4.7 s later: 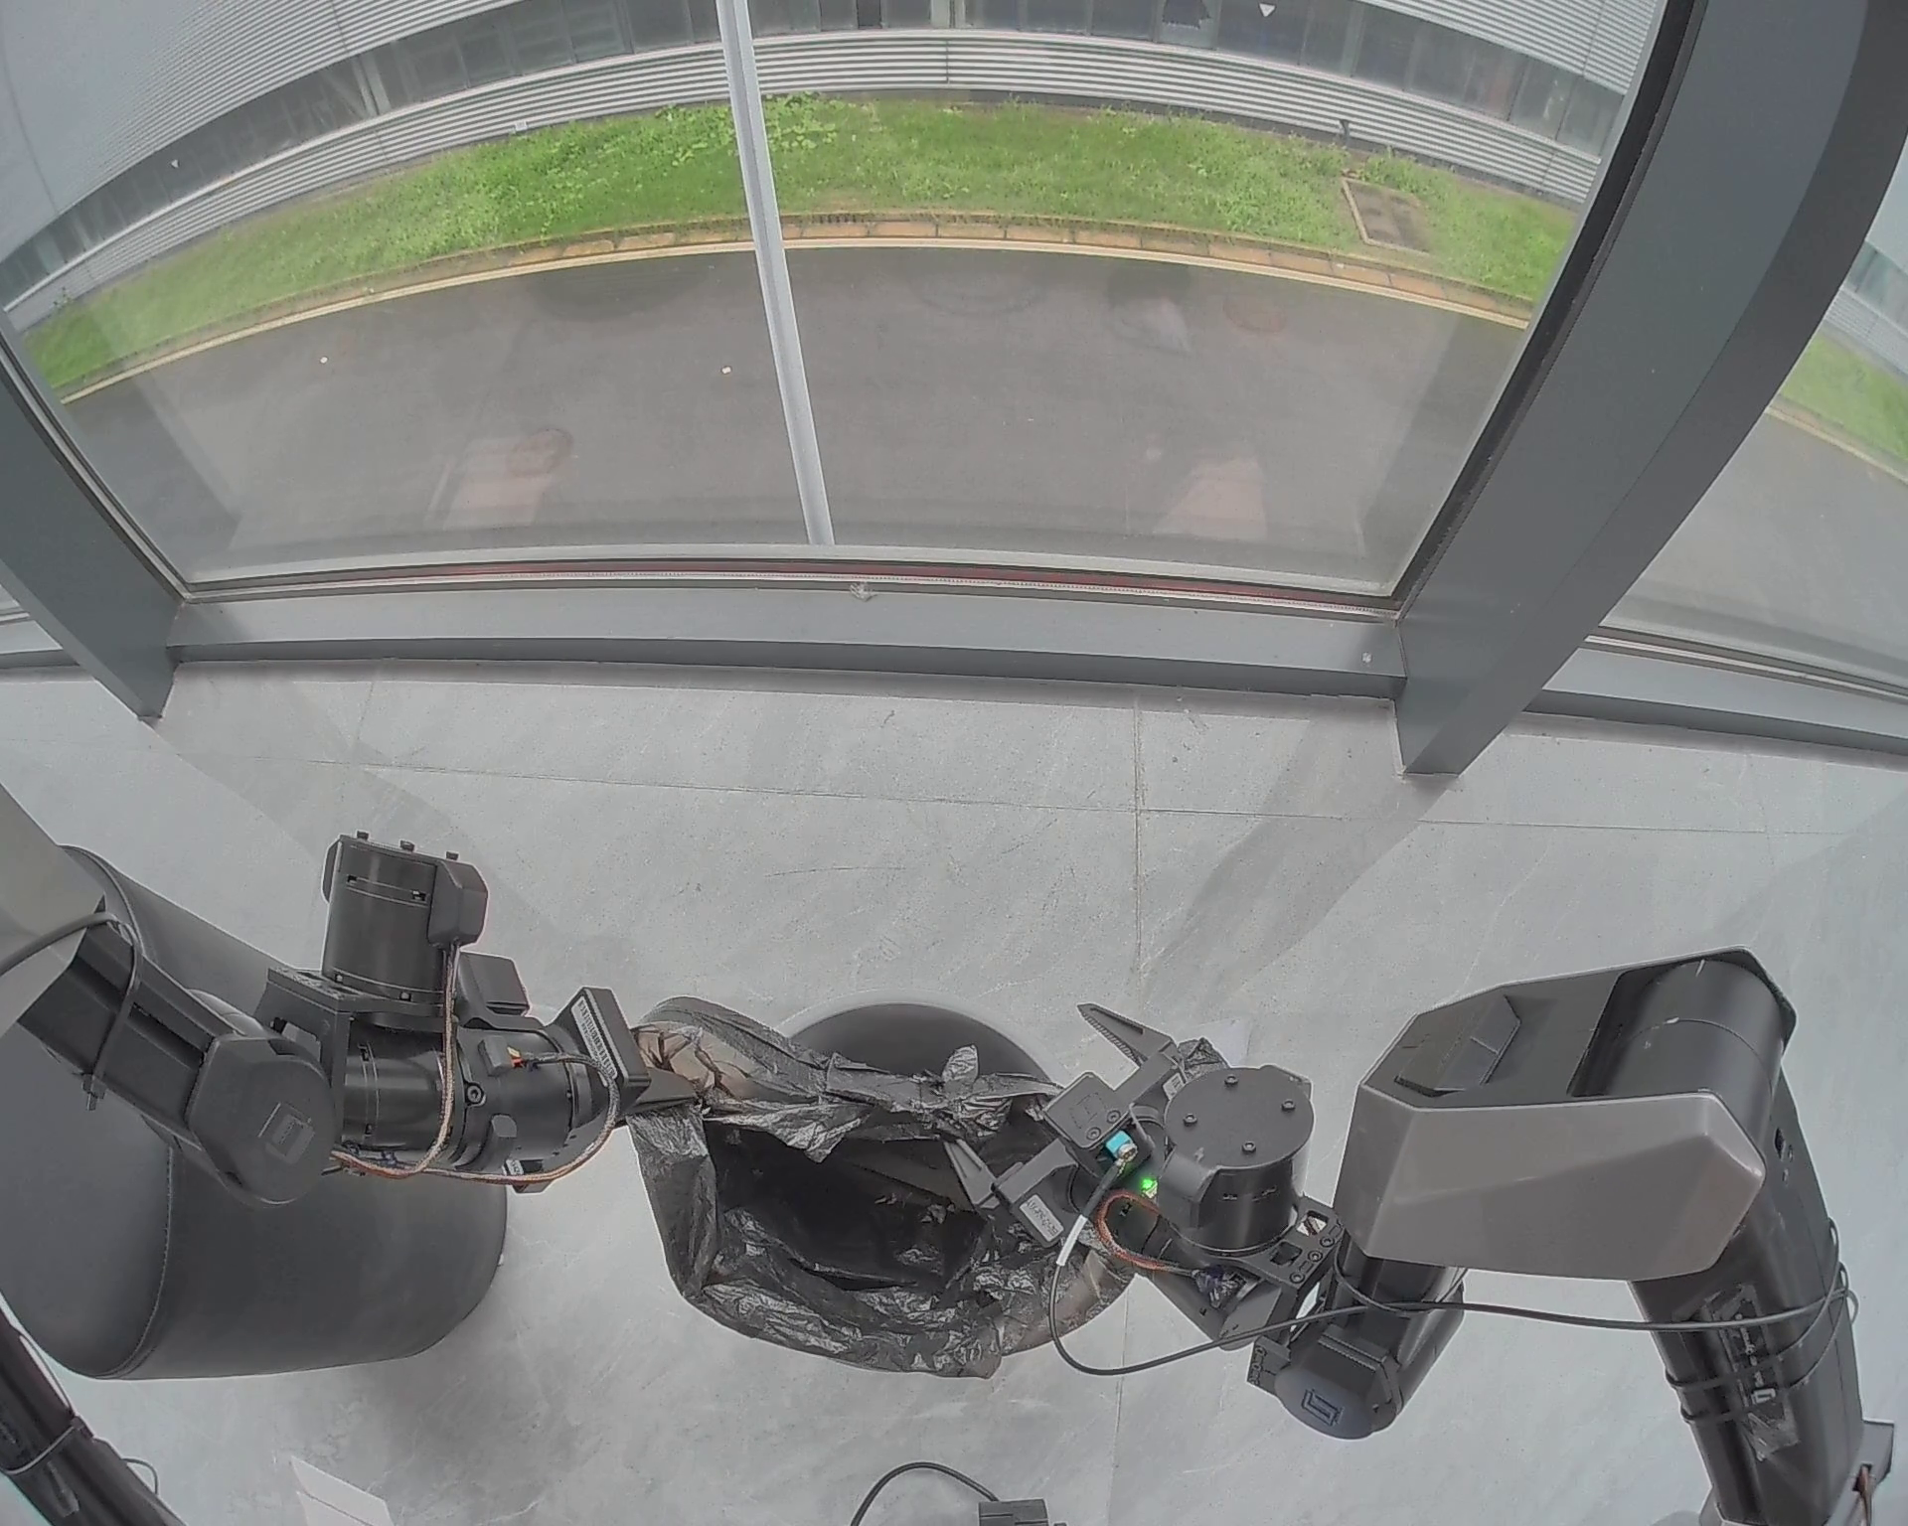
black plastic bin liner: [879, 1195] [886, 1189] [886, 1171] [879, 1156] [883, 1155] [882, 1154] [874, 1157] stops
robot's left gripper: [690, 1101]/[695, 1097] [700, 1104]/[704, 1101] [706, 1097]/[711, 1094] [685, 1055]/[689, 1052] [673, 1069]/[700, 1050] [628, 1124]/[735, 1069] [572, 1165]/[691, 1134] [552, 1195]/[671, 1165] [557, 1228]/[676, 1195] stops
robot's right gripper: [952, 1122]/[1082, 1016] [983, 1054]/[1121, 954] [997, 995]/[1137, 904] [1002, 994]/[1141, 905] [1001, 997]/[1140, 908] [1001, 996]/[1141, 908] [1002, 995]/[1141, 907] [1004, 1001]/[1143, 913] [980, 1078]/[1124, 988] [907, 1232]/[1059, 1135] [794, 1345]/[931, 1235]

